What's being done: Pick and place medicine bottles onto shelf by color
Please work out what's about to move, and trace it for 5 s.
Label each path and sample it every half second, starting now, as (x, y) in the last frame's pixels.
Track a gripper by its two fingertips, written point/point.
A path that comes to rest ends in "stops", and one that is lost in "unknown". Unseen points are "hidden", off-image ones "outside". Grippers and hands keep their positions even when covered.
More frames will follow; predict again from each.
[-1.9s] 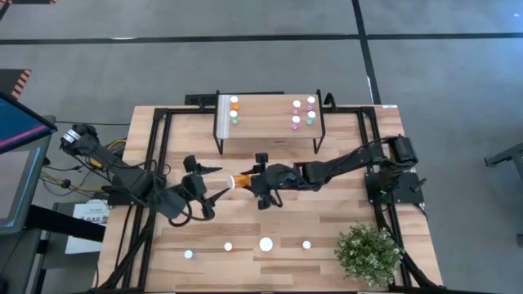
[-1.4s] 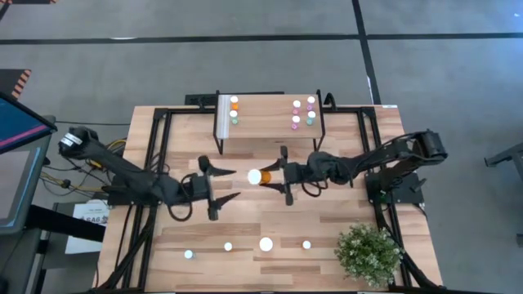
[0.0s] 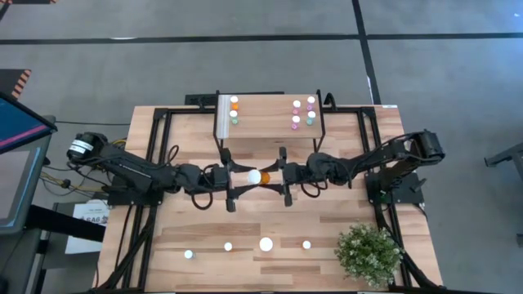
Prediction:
large orange bottle with white cap: (259, 177) (255, 167) (250, 125) (257, 103) (254, 103) (252, 103) stops
robot's left gripper: (257, 170)/(258, 182) (252, 159)/(255, 171) (247, 118)/(253, 128) (253, 96)/(260, 103) (250, 96)/(258, 101) (247, 98)/(255, 103) (247, 98)/(254, 103) (245, 99)/(254, 105) (247, 97)/(257, 104) (243, 91)/(254, 99) (237, 99)/(245, 112)
robot's right gripper: (258, 185)/(257, 172) (260, 183)/(260, 164) (278, 175)/(280, 157) (280, 181)/(280, 162) (280, 181)/(280, 162) (280, 181)/(280, 162) (280, 181)/(280, 162) (280, 181)/(280, 162) (280, 181)/(280, 162) (280, 181)/(280, 162) (282, 191)/(281, 172)

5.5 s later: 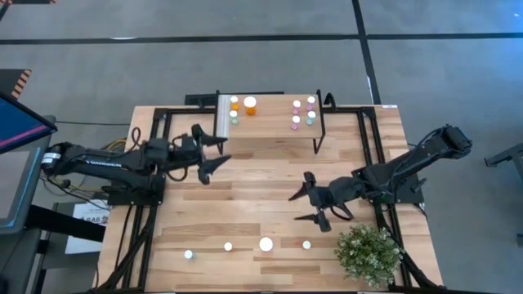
small orange bottle with white cap: (306, 244) (306, 244) (306, 244) (306, 244) hidden hidden hidden hidden (282, 138) (278, 116) (279, 105)
robot's left gripper: (228, 139)/(231, 155) (231, 151)/(233, 167) (232, 151)/(233, 167) (232, 153)/(234, 168) (232, 153)/(234, 169) (232, 152)/(234, 168) stops
robot's right gripper: (294, 219)/(289, 200) (303, 230)/(298, 212) (305, 244)/(300, 226) (309, 252)/(305, 234) (309, 252)/(305, 235) (307, 249)/(305, 238) (306, 248)/(305, 241) (295, 238)/(293, 229) (286, 171)/(286, 163) (278, 116)/(279, 109) (280, 108)/(282, 101)

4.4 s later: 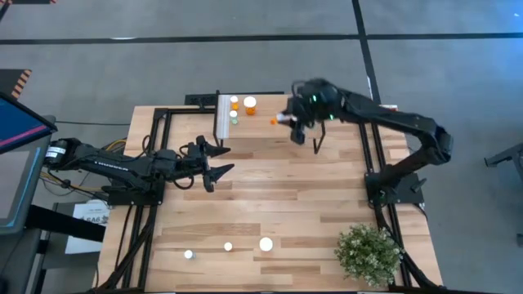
small orange bottle with white cap: (277, 119) (279, 105) stops
robot's right gripper: (278, 123)/(280, 116) (280, 109)/(282, 103) (280, 107)/(282, 101) (280, 106)/(283, 99) (284, 105)/(288, 96) (285, 121)/(287, 110) (285, 191)/(282, 177) (277, 230)/(272, 217) (271, 237)/(267, 224) (274, 247)/(267, 228) (270, 250)/(262, 229)

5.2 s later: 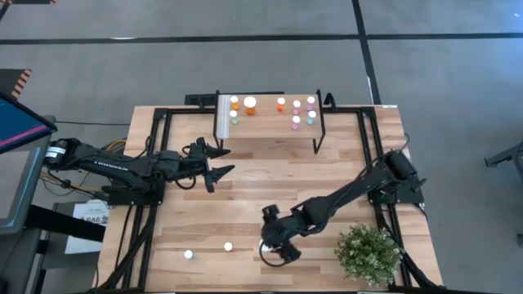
large orange bottle with white cap: (266, 243) hidden hidden hidden hidden (271, 114) (275, 110) (278, 120) stops
robot's right gripper: (271, 252)/(263, 230) (271, 254)/(263, 233) (270, 253)/(263, 236) (268, 248)/(264, 237) (267, 227)/(263, 215) (266, 140)/(268, 127) (274, 117)/(277, 106) (278, 125)/(280, 115) (278, 125)/(281, 114) (280, 124)/(284, 112) (282, 122)/(286, 110)

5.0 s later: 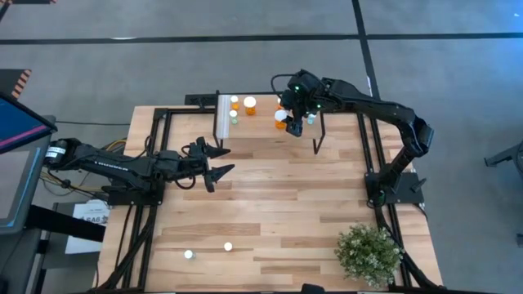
robot's left gripper: (231, 151)/(235, 165) (231, 151)/(235, 165) (231, 152)/(235, 165) (231, 152)/(235, 166) (231, 151)/(235, 165) (231, 151)/(235, 165) (231, 152)/(235, 165) (232, 156)/(235, 170) (233, 166)/(234, 181) (229, 184)/(229, 200) (229, 208)/(228, 224)
robot's right gripper: (282, 122)/(286, 110) (279, 131)/(281, 118) (274, 165)/(272, 150) (275, 190)/(272, 175) (275, 225)/(269, 210) (263, 238)/(257, 223) (258, 243)/(252, 227) (255, 245)/(249, 230) (268, 236)/(261, 221) (278, 231)/(272, 218) (277, 231)/(272, 218)

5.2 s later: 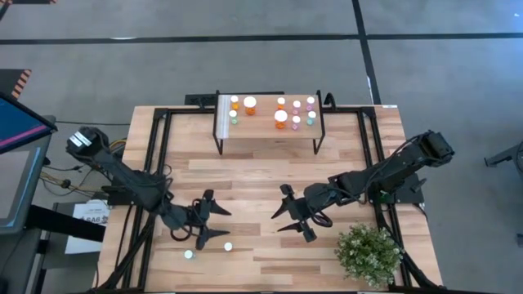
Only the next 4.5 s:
small orange bottle with white cap: (229, 246) (229, 246) (229, 246) (229, 246) (229, 246) (229, 245) (230, 242) (234, 233) (239, 199) (239, 151)
robot's left gripper: (232, 215)/(230, 232) (234, 235)/(232, 252) (231, 236)/(229, 252) (229, 236)/(228, 252) (230, 237)/(229, 253) (230, 239)/(229, 250) (231, 240)/(231, 247) (235, 233)/(234, 239) (239, 196)/(240, 202) (237, 147)/(239, 153)

